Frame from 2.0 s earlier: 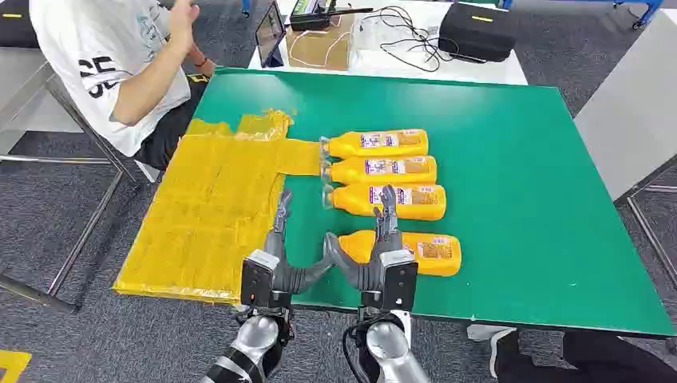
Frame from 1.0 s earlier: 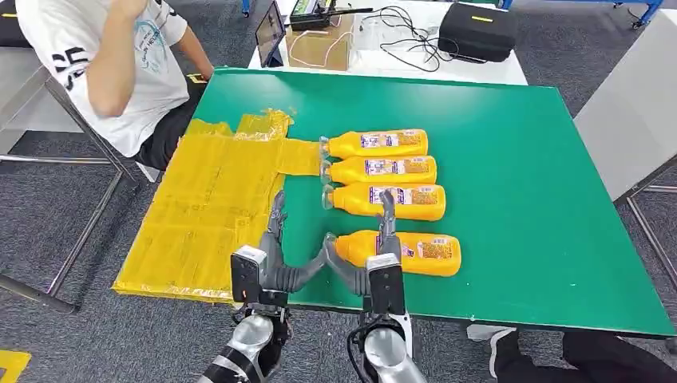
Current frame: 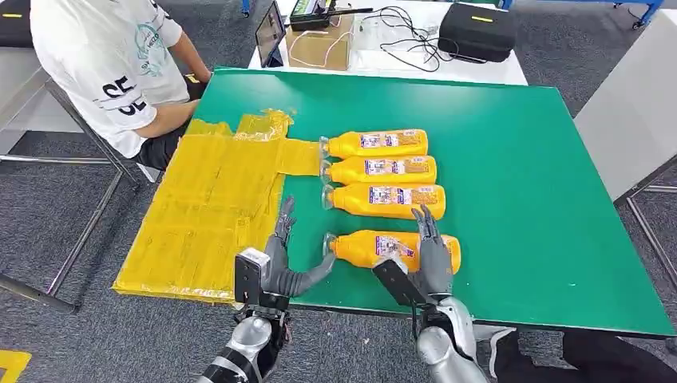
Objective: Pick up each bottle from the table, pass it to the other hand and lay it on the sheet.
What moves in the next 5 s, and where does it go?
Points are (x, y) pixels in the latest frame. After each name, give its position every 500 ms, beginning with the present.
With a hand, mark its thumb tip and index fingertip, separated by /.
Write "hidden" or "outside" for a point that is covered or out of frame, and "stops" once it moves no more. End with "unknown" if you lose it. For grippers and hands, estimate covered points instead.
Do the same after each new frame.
orange detergent bottle: (398, 252) (399, 246) (399, 239) (389, 230) (354, 201) (305, 161) (299, 165) (293, 169) (287, 172) (248, 173) (211, 180)
left robot hand: (334, 254)/(292, 197) (337, 257)/(296, 197) (338, 258)/(298, 196) (329, 244)/(289, 186) (318, 217)/(277, 167) (310, 188)/(269, 146) (311, 185)/(267, 148) (311, 181)/(266, 150) (312, 178)/(264, 151) (270, 176)/(229, 147) (236, 192)/(219, 156)
right robot hand: (383, 264)/(420, 206) (389, 264)/(416, 210) (392, 257)/(408, 215) (388, 246)/(398, 212) (358, 224)/(369, 188) (314, 195)/(329, 151) (304, 207)/(323, 157) (294, 219)/(318, 163) (284, 231)/(312, 168) (320, 213)/(352, 157) (344, 200)/(387, 145)

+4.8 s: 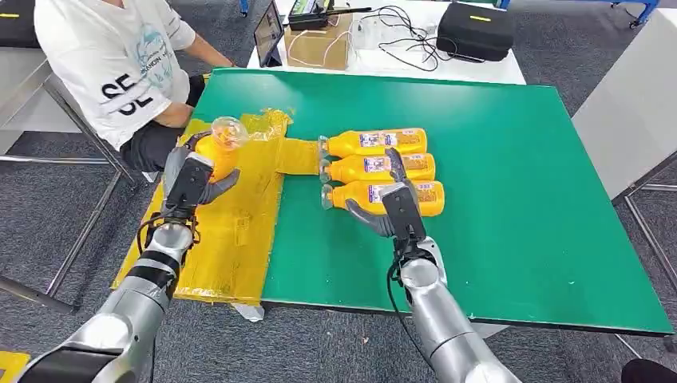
orange detergent bottle: (215, 159) (206, 213) (206, 215) (206, 217) (206, 218) (206, 218) (206, 218) (223, 111) (227, 113) stops
orange detergent bottle: (386, 198) (386, 198) (386, 198) (389, 208) (393, 233) (391, 249) (391, 249) (395, 243) (399, 238) (405, 234) (423, 235)
left robot hand: (237, 172)/(207, 132) (235, 220)/(237, 190) (237, 221)/(242, 190) (240, 223)/(246, 189) (244, 226)/(239, 179) (252, 226)/(230, 163) (253, 218)/(225, 158) (262, 216)/(234, 159) (266, 217)/(240, 158) stops
right robot hand: (347, 202)/(390, 149) (340, 196)/(381, 139) (324, 202)/(360, 145) (314, 208)/(348, 151) (316, 211)/(350, 155) (325, 227)/(355, 169) (338, 254)/(358, 197) (366, 259)/(383, 200) (381, 254)/(394, 201) (396, 250)/(405, 203) (411, 251)/(420, 209)
human hand: outside outside outside (302, 141)/(307, 157) (335, 218)/(334, 244) (320, 184)/(327, 197) (167, 198)/(154, 226) (191, 98)/(193, 111) (186, 112)/(190, 125) (182, 123)/(188, 135) (182, 123)/(188, 135)

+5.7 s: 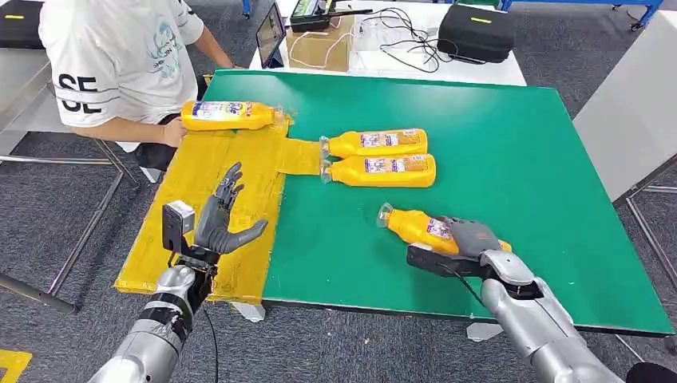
orange detergent bottle: (446, 236) (366, 198) (312, 180) (298, 192) (301, 208) (304, 213) (290, 204) (236, 162) (220, 172) (209, 201) (202, 205)
orange detergent bottle: (381, 170) (381, 170) (381, 170) (381, 170) (381, 170) (381, 170) (382, 172) (387, 194) (396, 259) stops
left robot hand: (266, 222)/(239, 163) (288, 210)/(262, 155) (301, 202)/(279, 148) (301, 200)/(285, 143) (303, 197)/(299, 149) (305, 199)/(297, 170) (294, 185)/(281, 160) (257, 161)/(224, 126) (266, 187)/(258, 147) (252, 219)/(256, 196) (246, 225)/(250, 203)
right robot hand: (432, 252)/(440, 218) (360, 225)/(373, 182) (311, 215)/(326, 165) (299, 228)/(311, 176) (299, 239)/(311, 190) (300, 241)/(314, 196) (308, 223)/(342, 162) (338, 206)/(382, 149) (342, 202)/(385, 146) (330, 204)/(370, 144) (324, 205)/(362, 146)
human hand: (182, 123)/(188, 135) (181, 123)/(188, 135) (180, 123)/(187, 135) (180, 123)/(187, 135) (169, 51)/(175, 61) (323, 131)/(329, 139) (340, 164)/(341, 180) (345, 180)/(345, 198) (349, 252)/(342, 267) (341, 217)/(345, 243) (169, 38)/(178, 49)

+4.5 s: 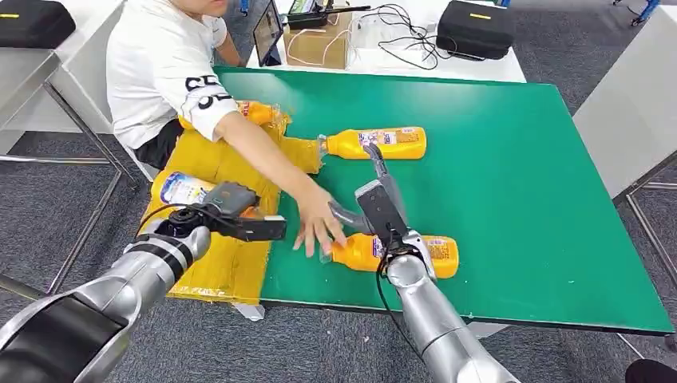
orange detergent bottle: (209, 201) (202, 205) (203, 204) (203, 205) (202, 206) (202, 206) (202, 206) (214, 187) (221, 146) (222, 135) (222, 135)
orange detergent bottle: (394, 255) (394, 257) (394, 257) (394, 257) (394, 257) (394, 256) (395, 249) (397, 244) (397, 236) stops
left robot hand: (252, 219)/(256, 196) (246, 225)/(250, 203) (252, 222)/(257, 186) (256, 225)/(249, 176) (260, 227)/(241, 165) (259, 222)/(235, 157) (262, 218)/(238, 152) (266, 216)/(244, 149) stops
right robot hand: (330, 204)/(370, 144) (324, 205)/(362, 146) (319, 210)/(355, 150) (330, 230)/(359, 171) (341, 250)/(363, 193) (364, 259)/(388, 193) (381, 260)/(397, 203) (391, 259)/(405, 208) (415, 259)/(432, 211) (426, 260)/(433, 223) (428, 260)/(434, 225)
human hand: (341, 217)/(345, 243) (169, 38)/(178, 49) (183, 107)/(189, 120) (183, 111)/(190, 123) (183, 115)/(190, 127) (183, 115)/(190, 127) (169, 63)/(176, 77) (184, 127)/(185, 147) (196, 124)/(203, 135) (151, 149)/(158, 172) (172, 138)/(178, 152)

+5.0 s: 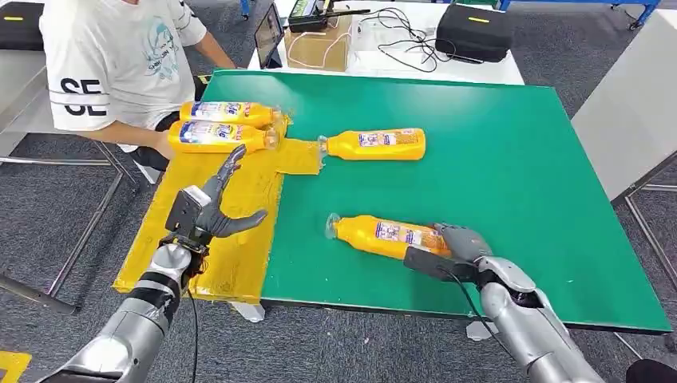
orange detergent bottle: (395, 239) (355, 190) (330, 179) (314, 177) (299, 188) (294, 190) (291, 189) (282, 190) (252, 184) (219, 172) (207, 178)
orange detergent bottle: (376, 144) (376, 144) (376, 144) (376, 144) (376, 144) (376, 144) (376, 144) (376, 144) (376, 144) (376, 146) (383, 181)
left robot hand: (266, 213)/(244, 146) (281, 205)/(259, 145) (296, 209)/(278, 158) (303, 209)/(284, 166) (300, 207)/(274, 171) (299, 206)/(271, 172) (295, 204)/(267, 174) (285, 201)/(256, 177) (262, 193)/(224, 169) (235, 187)/(201, 152) (217, 193)/(203, 153)
right robot hand: (428, 260)/(434, 225) (376, 241)/(394, 196) (348, 232)/(369, 187) (326, 231)/(350, 186) (313, 242)/(337, 198) (313, 245)/(334, 201) (303, 255)/(328, 198) (302, 255)/(327, 194) (315, 243)/(346, 187) (329, 235)/(364, 182) (332, 232)/(371, 178)
human hand: (172, 138)/(178, 152) (171, 138)/(178, 152) (171, 138)/(178, 152) (171, 138)/(178, 152) (171, 138)/(178, 152) (171, 138)/(178, 152) (171, 138)/(178, 152) (171, 138)/(178, 152) (215, 105)/(217, 117) (340, 129)/(335, 144) (366, 173)/(363, 195)

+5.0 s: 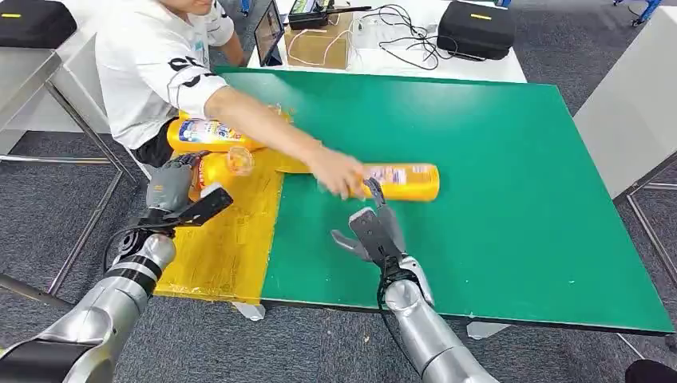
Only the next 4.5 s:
orange detergent bottle: (207, 178) (210, 214) (212, 217) (212, 217) (212, 217) (212, 217) (210, 208) (205, 185) (205, 171) (207, 162)
orange detergent bottle: (383, 181) (368, 249) (368, 249) (368, 249) (368, 249) (368, 249) (370, 244) (376, 231) (365, 207) (343, 176)
left robot hand: (217, 193)/(203, 153) (233, 222)/(235, 193) (235, 222)/(238, 186) (242, 230)/(231, 176) (245, 231)/(225, 169) (242, 226)/(218, 163) (242, 221)/(217, 159) (245, 219)/(220, 156) (258, 211)/(232, 151) (277, 200)/(250, 146)
right robot hand: (332, 232)/(371, 178) (327, 227)/(362, 170) (319, 224)/(352, 165) (322, 221)/(351, 172) (331, 237)/(353, 192) (357, 262)/(375, 211) (382, 265)/(398, 215) (390, 249)/(401, 213) (376, 235)/(390, 200) (347, 221)/(371, 181)
human hand: (366, 173)/(363, 195) (345, 225)/(342, 256) (261, 76)/(277, 88) outside outside outside outside (168, 151)/(161, 168) (170, 143)/(166, 159) (172, 129)/(175, 143)

